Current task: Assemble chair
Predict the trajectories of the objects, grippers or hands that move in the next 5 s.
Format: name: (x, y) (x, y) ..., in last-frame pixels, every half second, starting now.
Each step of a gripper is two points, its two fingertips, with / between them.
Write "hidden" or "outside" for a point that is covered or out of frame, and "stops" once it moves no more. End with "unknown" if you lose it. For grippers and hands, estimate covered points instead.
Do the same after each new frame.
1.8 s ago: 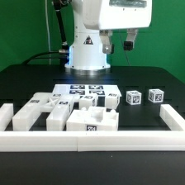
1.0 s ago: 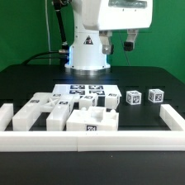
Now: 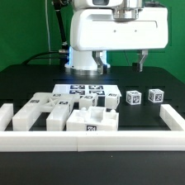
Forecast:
white chair seat: (93, 121) (93, 121) (93, 121) (93, 121) (93, 121) (93, 121) (95, 122) (107, 122) (129, 122) (142, 123) (145, 124)
gripper: (105, 73)/(133, 72) (103, 83)/(136, 82) (99, 104)/(131, 103) (99, 119)/(130, 118) (101, 122)/(132, 121) (111, 122)/(122, 122) (116, 122)/(117, 122) (122, 122)/(124, 122) (148, 121)/(150, 121) (162, 121)/(164, 121) (165, 123)/(166, 123)

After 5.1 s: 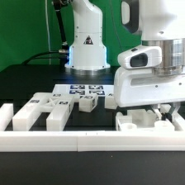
gripper: (164, 123)/(166, 122) (159, 121)/(179, 119) (149, 104)/(180, 100) (124, 89)/(152, 87) (113, 85)/(141, 84) (100, 86)/(127, 86) (100, 86)/(127, 87) (98, 88)/(124, 89) (97, 86)/(123, 87) (97, 85)/(123, 84) (97, 91)/(123, 91)

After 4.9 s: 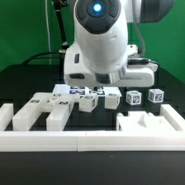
white chair leg: (112, 100) (112, 100) (112, 100) (112, 100) (112, 100) (112, 99) (112, 97) (116, 88) (117, 85) (123, 77) (123, 81)
white chair leg: (88, 103) (88, 103) (88, 103) (87, 103) (85, 102) stops
gripper: (97, 90)/(123, 90) (98, 94)/(124, 94) (99, 97)/(125, 97) (100, 99)/(126, 99) (99, 100)/(124, 101) (105, 100)/(120, 101) (106, 100)/(117, 100) (109, 88)/(121, 87) (110, 87)/(123, 86) (115, 78)/(129, 77) (115, 80)/(129, 79)

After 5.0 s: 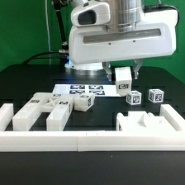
white chair seat: (146, 126) (146, 126) (146, 126) (146, 126) (146, 126) (146, 126) (146, 126) (145, 126) (143, 125) (142, 126) (141, 126)
white chair leg: (123, 81) (121, 82) (130, 83) (143, 84) (155, 92) (161, 98) (164, 102) (165, 107) (165, 111) (163, 111) (162, 111)
gripper: (115, 80)/(129, 79) (115, 75)/(131, 74) (114, 77)/(129, 76) (140, 78)/(156, 77) (147, 83)/(162, 82) (153, 91)/(169, 90) (157, 96)/(172, 95) (157, 99)/(172, 98) (157, 104)/(171, 103) (153, 105)/(167, 104) (152, 106)/(169, 105)

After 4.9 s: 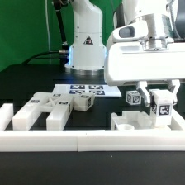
white chair seat: (141, 126) (141, 126) (141, 126) (141, 126) (141, 126) (141, 126) (141, 126) (145, 126) (152, 126) (155, 126) (155, 126)
white chair leg: (162, 111) (162, 111) (162, 111) (162, 111) (162, 111) (162, 111) (162, 111) (165, 111) (170, 111) (173, 112) (173, 112)
gripper: (153, 105)/(168, 105) (145, 107)/(176, 105) (144, 101)/(176, 100) (144, 100)/(176, 97) (149, 101)/(180, 96) (146, 103)/(178, 97) (152, 104)/(178, 99) (157, 103)/(172, 101) (156, 103)/(173, 102) (165, 102)/(179, 104) (165, 102)/(177, 105)

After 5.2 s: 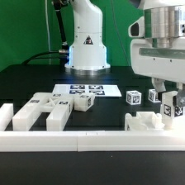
gripper: (163, 101)/(178, 106) (157, 100)/outside (159, 102)/outside (159, 103)/outside (166, 103)/outside (167, 103)/(183, 103) (166, 102)/(181, 104) (167, 102)/(179, 105) (169, 102)/(179, 105) (162, 100)/outside (159, 103)/outside

